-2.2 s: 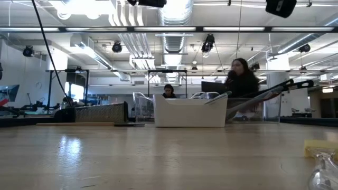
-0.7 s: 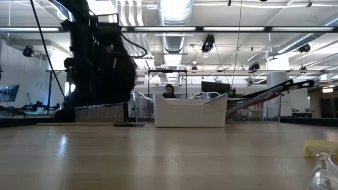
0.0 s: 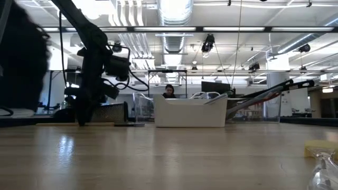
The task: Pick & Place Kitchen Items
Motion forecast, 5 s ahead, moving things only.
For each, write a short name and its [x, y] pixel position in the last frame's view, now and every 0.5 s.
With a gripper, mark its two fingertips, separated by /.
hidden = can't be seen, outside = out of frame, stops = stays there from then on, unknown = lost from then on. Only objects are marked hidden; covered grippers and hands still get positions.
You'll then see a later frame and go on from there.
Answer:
spatula with wooden handle: [91, 125] [86, 123] [83, 119] [85, 99] [102, 73] [137, 30] [162, 4] [191, 2] [205, 2] [214, 2] [215, 2]
robot's left gripper: [84, 128]/[79, 129] [80, 133]/[79, 134] [76, 118]/[75, 118] [69, 103]/[68, 103] [98, 79]/[98, 78] [137, 31]/[137, 29] outside outside outside outside outside
robot's right gripper: outside outside outside outside outside outside outside outside outside outside/[203, 5] [202, 2]/[203, 4]

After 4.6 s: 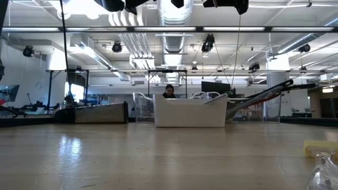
spatula with wooden handle: [215, 2] [215, 2] [225, 3] [212, 15] [183, 53] [185, 77] [183, 91] [183, 100] stops
robot's left gripper: outside outside [190, 5]/outside outside outside outside outside outside outside [116, 10]/[114, 0] [79, 44]/[60, 32]
robot's right gripper: [201, 1]/[204, 6] [202, 2]/[203, 4] [218, 5]/[219, 6] [208, 23]/[209, 24] [214, 63]/[214, 63] [213, 80]/[214, 81] [212, 89]/[213, 90] [211, 89]/[212, 90] [207, 81]/[208, 83] [198, 53]/[200, 56] [213, 5]/[215, 8]

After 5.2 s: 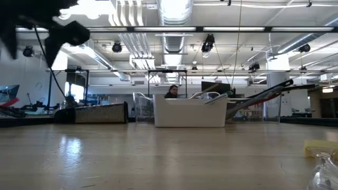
red serving spoon with steel shaft: hidden hidden hidden hidden hidden [61, 95] [104, 74] [148, 53] [178, 37] [186, 33] [187, 33]
robot's left gripper: [50, 65]/[15, 57] outside outside outside outside [60, 108]/[50, 109] [133, 52]/[128, 53] [172, 34]/[170, 34] [201, 1]/outside outside outside
robot's right gripper: outside/[221, 1] [219, 6]/[220, 9] [223, 23]/[224, 25] [223, 20]/[223, 21] [220, 14]/[220, 16] [218, 11]/[219, 13] outside outside outside outside outside

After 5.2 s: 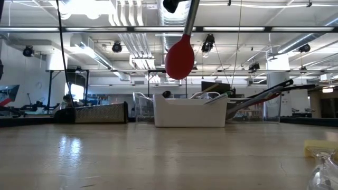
spatula with wooden handle: [183, 102] [183, 102] [183, 102] [183, 102] [183, 102] [183, 102] [183, 102] [182, 102] [178, 102] [174, 102] [174, 102]
red serving spoon with steel shaft: [187, 33] [207, 34] [232, 36] [249, 43] [251, 51] [249, 54] [245, 56] [239, 62] [233, 76] [238, 86] [248, 98]
clear plastic bin: [207, 108] [207, 108] [207, 108] [207, 108] [207, 108] [207, 108] [207, 108] [207, 108] [203, 108] [200, 108] [200, 108]
black long-handled utensil: [263, 97] [263, 97] [263, 97] [263, 97] [263, 97] [263, 97] [263, 97] [253, 98] [250, 98] [250, 95] [250, 99]
robot's right gripper: outside outside outside [272, 5]/[273, 6] [277, 26]/[278, 27] [266, 19]/[268, 20] [261, 29]/[262, 30] [252, 38]/[253, 39] [252, 55]/[253, 56] [259, 69]/[262, 71] [261, 61]/[266, 65]

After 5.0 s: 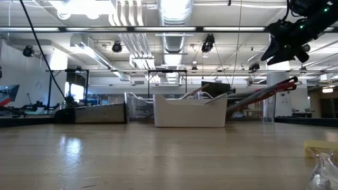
robot's left gripper: outside outside outside outside outside outside outside [152, 5]/outside [152, 10]/[148, 0] [155, 6]/outside [155, 6]/outside
robot's right gripper: [261, 61]/[266, 65] [260, 65]/[262, 69] [259, 79]/[259, 79] [262, 93]/[262, 93] [264, 101]/[264, 101] [258, 99]/[258, 99] [255, 78]/[255, 78] [253, 20]/[253, 20] outside outside outside

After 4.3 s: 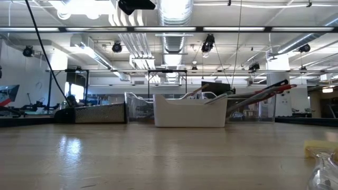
knife with cream handle: hidden hidden hidden hidden hidden hidden hidden [304, 27] [255, 17] [206, 25] [187, 47]
robot's left gripper: [154, 8]/outside [155, 6]/outside [155, 6]/outside [155, 6]/outside [155, 6]/outside [155, 6]/outside [155, 6]/outside [154, 7]/outside [155, 6]/outside [157, 2]/outside [157, 2]/outside
robot's right gripper: outside outside outside outside outside outside outside [321, 16]/[312, 19] outside outside [188, 17]/[188, 19]

